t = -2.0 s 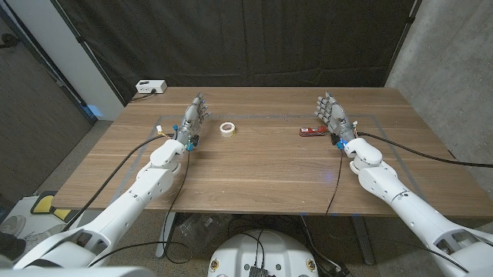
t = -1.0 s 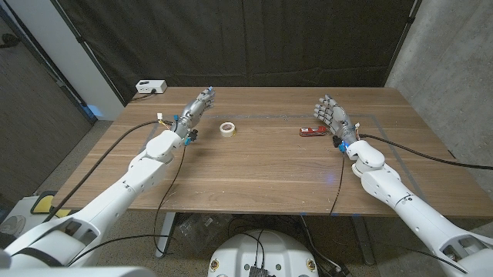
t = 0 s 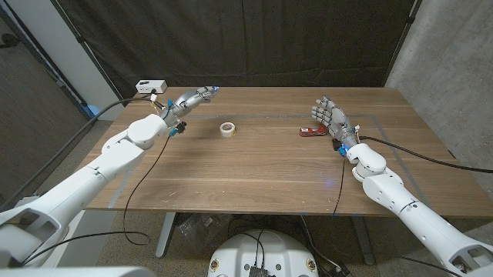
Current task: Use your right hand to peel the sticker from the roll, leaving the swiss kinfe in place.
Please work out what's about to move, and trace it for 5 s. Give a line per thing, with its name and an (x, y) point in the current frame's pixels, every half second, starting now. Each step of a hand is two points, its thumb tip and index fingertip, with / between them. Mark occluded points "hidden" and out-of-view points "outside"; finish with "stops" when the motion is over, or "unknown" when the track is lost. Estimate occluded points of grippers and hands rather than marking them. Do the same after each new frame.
left robot hand: (210, 100)/(217, 88) (207, 103)/(217, 94) (204, 106)/(216, 99) (203, 108)/(216, 103) (210, 110)/(220, 104) (216, 111)/(223, 104) (218, 113)/(226, 106) (216, 116)/(228, 107) (215, 118)/(229, 109) (213, 122)/(228, 114) (213, 129)/(226, 121)

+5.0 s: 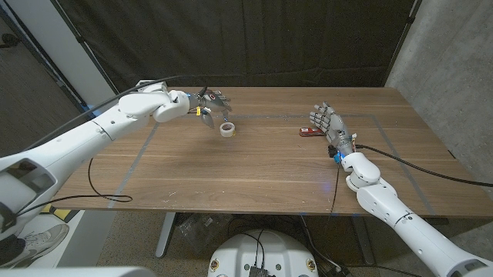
white tape roll: (227, 129) (227, 129) (227, 129) (227, 129) (225, 130) (224, 129) (223, 128) (225, 125) (234, 115) (244, 105) (247, 97)
small yellow sticker: (236, 132) (236, 132) (236, 132) (235, 132) (233, 133) hidden hidden hidden hidden hidden (253, 90)
left robot hand: (213, 129)/(226, 121) (214, 131)/(227, 124) (215, 133)/(227, 126) (217, 134)/(228, 127) (217, 137)/(226, 129) (218, 137)/(225, 129) (219, 136)/(224, 129) (223, 131)/(225, 125) (232, 121)/(232, 114) (240, 112)/(242, 105) (244, 106)/(245, 99)

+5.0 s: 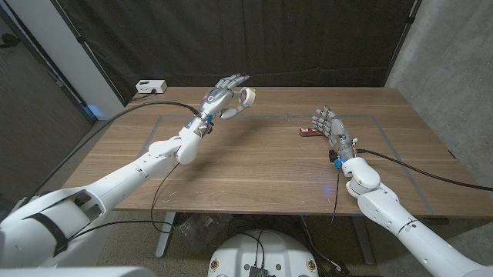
white tape roll: (247, 97) (248, 95) (251, 98) (257, 97) (263, 96) (265, 95) (268, 95) (270, 94) (274, 94) (277, 93) (281, 94)
small yellow sticker: (253, 90) (253, 88) hidden hidden hidden hidden hidden (277, 86) (280, 86) (284, 86) (288, 87)
left robot hand: (244, 106)/(245, 99) (246, 105)/(246, 98) (250, 106)/(250, 99) (255, 106)/(255, 99) (260, 105)/(260, 99) (264, 105)/(263, 98) (268, 105)/(266, 97) (272, 105)/(269, 96) (276, 105)/(272, 96) (280, 106)/(275, 96) (283, 107)/(279, 97)
right robot hand: (325, 106)/(317, 110) (321, 105)/(314, 109) (319, 105)/(314, 102) (317, 105)/(317, 98) (315, 105)/(320, 95) (315, 103)/(320, 92) (315, 101)/(321, 90) (314, 100)/(321, 87) (315, 100)/(322, 86) stops

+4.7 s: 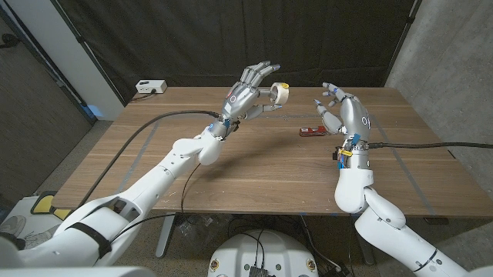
white tape roll: (279, 93) (283, 95) (289, 98) (293, 99) (294, 100) (296, 100) stops
small yellow sticker: (285, 85) (291, 88) (296, 90) (300, 91) (303, 92) (304, 93) (306, 94) (307, 94) (308, 94) (308, 94) hidden
left robot hand: (281, 106)/(277, 95) (284, 108)/(281, 98) (289, 109)/(286, 100) (291, 110)/(289, 101) (293, 112)/(291, 102) (294, 112)/(293, 102) (295, 112)/(294, 103) stops
right robot hand: (316, 101)/(324, 84) (317, 99)/(323, 83) (319, 99)/(323, 84) (320, 100)/(323, 87) (317, 100)/(320, 88) (315, 100)/(317, 88) (313, 100)/(314, 88) (310, 99)/(312, 88) (309, 98)/(310, 88) (309, 95)/(308, 90) (307, 94)/(306, 91)

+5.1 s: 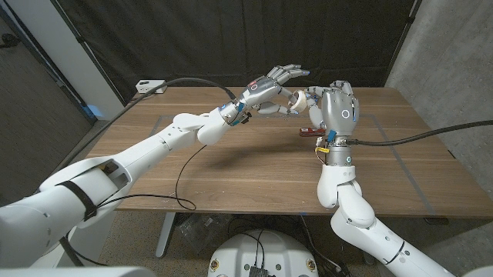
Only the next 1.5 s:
right robot hand: (307, 94)/(305, 91) (306, 94)/(304, 91) (313, 94)/(311, 90) (318, 94)/(317, 90)

